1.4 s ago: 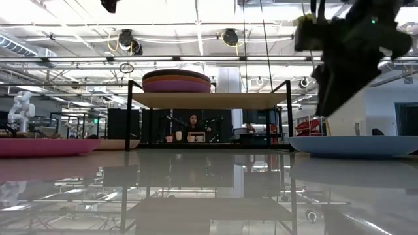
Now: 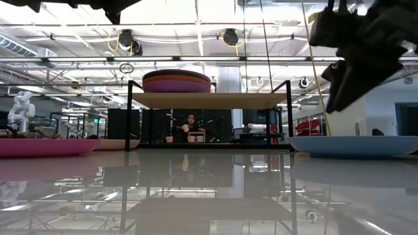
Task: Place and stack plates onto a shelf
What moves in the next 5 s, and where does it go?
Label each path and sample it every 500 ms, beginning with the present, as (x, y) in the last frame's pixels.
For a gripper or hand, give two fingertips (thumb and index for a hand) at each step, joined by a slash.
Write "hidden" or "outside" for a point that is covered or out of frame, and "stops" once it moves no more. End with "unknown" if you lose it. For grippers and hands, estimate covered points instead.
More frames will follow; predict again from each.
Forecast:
blue plate: (356, 146) (346, 145) (336, 144) (286, 86) (249, 37) (243, 58) (243, 80) (245, 86) stops
robot's left gripper: outside outside outside outside outside outside outside outside outside outside (122, 61)/(118, 57)
robot's right gripper: (335, 109)/(327, 113) (347, 152)/(339, 149) (341, 151)/(340, 151) (299, 83)/(299, 83) (237, 1)/(237, 1) (234, 50)/(234, 50) (234, 88)/(234, 88) (237, 88)/(237, 88) (236, 88)/(238, 87) (231, 58)/(235, 58) outside

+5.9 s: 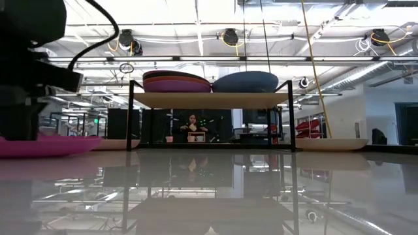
magenta plate: (34, 146) (42, 146) (43, 147) (43, 147) (43, 147) (49, 143) (95, 93) (184, 25) (231, 46) (242, 74) (245, 81)
robot's left gripper: (32, 147)/(25, 152) (44, 111)/(35, 112) (16, 139)/(5, 143) (20, 144)/(8, 148) (29, 144)/(17, 148) (26, 155)/(15, 161) (46, 92)/(45, 92) (166, 30)/(166, 30) (213, 54)/(213, 54) (227, 71)/(226, 73) (226, 57)/(224, 62)

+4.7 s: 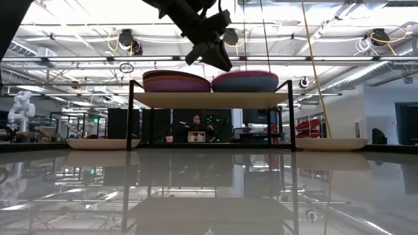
cream plate: (330, 144) (330, 144) (330, 144) (330, 144) (330, 144) (330, 144) (332, 143) (327, 133) (305, 98) (274, 69) (242, 70)
robot's left gripper: (230, 67)/(228, 70) (213, 21)/(213, 24) outside outside (140, 29)/(139, 22) (140, 30)/(139, 23) stops
robot's right gripper: outside outside outside (302, 65)/(304, 62) (321, 126)/(321, 120) (330, 143)/(333, 135) (332, 152)/(335, 149) (316, 134)/(316, 134) (293, 75)/(293, 75) (271, 47)/(271, 47) (238, 66)/(238, 66)

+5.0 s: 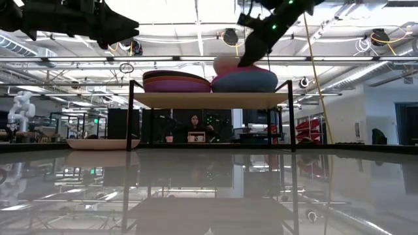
pale pink plate: (103, 144) (103, 144) (103, 144) (103, 144) (103, 144) (103, 144) (103, 144) (101, 138) (89, 104) (124, 52) (193, 33)
black pole: hidden hidden hidden hidden hidden hidden hidden (376, 133) (341, 136) (312, 138) (271, 138)
human hand: outside outside outside outside outside outside outside (379, 135)/(377, 138) (342, 134)/(339, 137) (314, 136)/(311, 139) (272, 136)/(269, 138)
robot's left gripper: (140, 32)/(139, 25) (140, 34)/(139, 27) (140, 33)/(139, 26) (136, 49)/(137, 44) (109, 100)/(111, 102) (97, 129)/(98, 137) (94, 141)/(95, 149) (92, 149)/(92, 151) (89, 119)/(89, 119) (123, 51)/(123, 51) (189, 27)/(189, 27)
robot's right gripper: (238, 66)/(238, 66) (240, 62)/(240, 62) (245, 61)/(245, 61) (241, 54)/(243, 53) outside outside outside outside outside outside outside

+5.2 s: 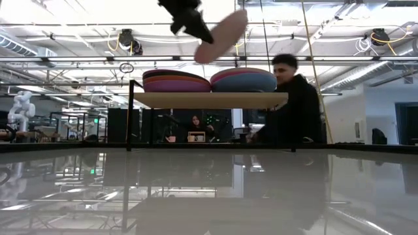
pale pink plate: (221, 37) (239, 57) (240, 63) (242, 73) (242, 78) stops
black pole: (250, 137) (225, 138) (199, 136) (168, 133) (119, 125) (91, 112) (69, 99) (71, 69) (75, 55) (89, 41) (104, 27)
human hand: (250, 134)/(247, 137) (226, 139)/(223, 140) (201, 133)/(197, 135) (170, 128)/(166, 130) (120, 119)/(115, 121) (95, 105)/(90, 108) (78, 89)/(73, 93) (91, 66)/(86, 68) (89, 53)/(82, 55) (102, 43)/(101, 46) (115, 33)/(119, 37)
robot's left gripper: (210, 40)/(210, 40) (225, 59)/(225, 60) (227, 56)/(226, 58) (229, 51)/(228, 57) outside outside outside outside (104, 28)/(101, 24) (102, 43)/(98, 39) (102, 45)/(99, 42)
robot's right gripper: outside outside outside outside outside outside outside (331, 5)/(328, 10) (331, 18)/(331, 19) (325, 41)/(325, 41) (323, 46)/(323, 46)

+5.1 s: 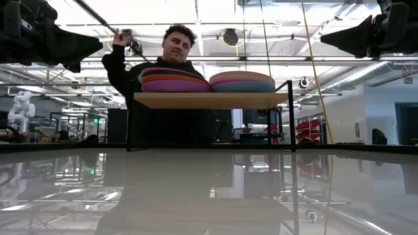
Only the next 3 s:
black pole: (106, 24) (119, 26) (123, 27) (124, 29) (126, 30) (125, 29) (122, 25)
human hand: (118, 31)/(123, 35) (125, 35)/(131, 37) (133, 40)/(139, 43) (130, 39)/(137, 42) (128, 39)/(135, 41) (126, 36)/(132, 38) (124, 31)/(130, 32)

